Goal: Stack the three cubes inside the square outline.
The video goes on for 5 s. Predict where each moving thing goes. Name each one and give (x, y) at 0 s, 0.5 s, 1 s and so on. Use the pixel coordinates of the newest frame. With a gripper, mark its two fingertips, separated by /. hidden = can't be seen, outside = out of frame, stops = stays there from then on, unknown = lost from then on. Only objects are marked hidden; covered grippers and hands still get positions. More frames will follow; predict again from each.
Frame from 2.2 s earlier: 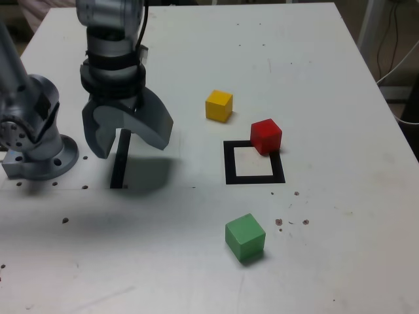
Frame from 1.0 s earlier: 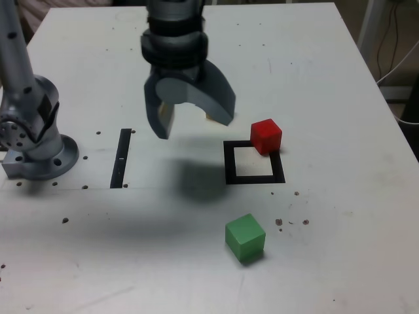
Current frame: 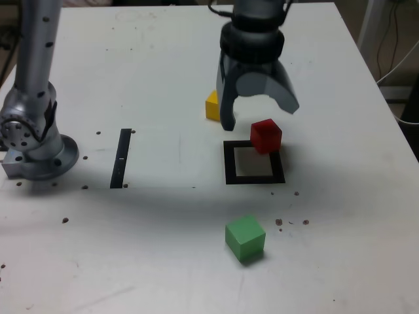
red cube: (266, 136) (266, 136) (266, 136) (267, 137) (268, 137) (255, 136) (248, 140) (250, 148) (252, 153) stops
gripper: (287, 124)/(231, 121) (288, 134)/(237, 131) (283, 143)/(243, 140) (274, 143)/(253, 142) (266, 140)/(255, 140) (252, 133)/(241, 132) (247, 145)/(236, 144) (258, 151)/(242, 150) (291, 157)/(239, 153) (296, 152)/(239, 148) (280, 117)/(220, 111)

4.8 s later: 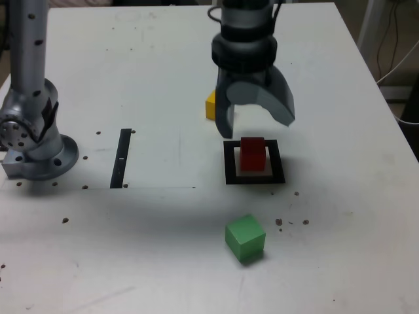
yellow cube: (219, 106) (219, 106) (219, 106) (219, 106) (219, 106) (215, 106) (211, 98) (223, 81) (236, 103) (245, 119) (250, 126)
gripper: (292, 133)/(232, 129) (267, 99)/(208, 93) (238, 91)/(187, 75) (240, 114)/(198, 94) (227, 116)/(203, 104) (213, 114)/(203, 109) (212, 106)/(204, 103) (224, 89)/(214, 87) (237, 112)/(227, 110) (242, 127)/(231, 124) (248, 140)/(237, 137)

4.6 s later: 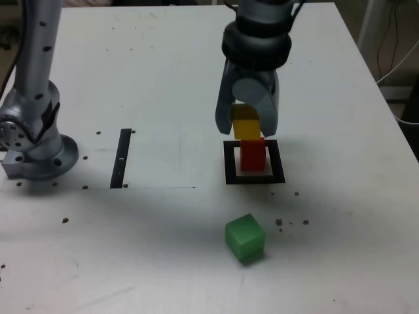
yellow cube: (247, 122) (251, 127) (255, 132) (259, 137) (259, 137) (259, 137) (259, 137) (259, 137) hidden hidden hidden
gripper: (245, 129)/(235, 127) (254, 142)/(237, 138) (293, 152)/(240, 138) (290, 149)/(234, 134) (276, 127)/(215, 115) (265, 144)/(197, 138) (259, 179)/(185, 173) (265, 222)/(193, 212) (273, 240)/(208, 228) (275, 262)/(217, 250) (283, 252)/(230, 242)

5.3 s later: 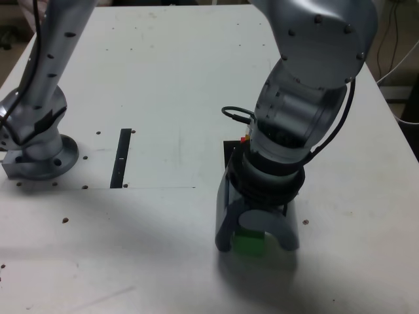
green cube: (249, 237) (249, 237) (244, 191) (246, 158) (254, 134) (261, 109) (259, 113) (257, 118) stops
gripper: (278, 247)/(230, 239) (247, 238)/(230, 235) (243, 210)/(230, 207) (249, 105)/(242, 103) (260, 85)/(252, 84) (261, 109)/(254, 107) (254, 118)/(246, 116) (289, 133)/(247, 120) (298, 134)/(239, 115) (268, 112)/(204, 94) (189, 111)/(127, 88)

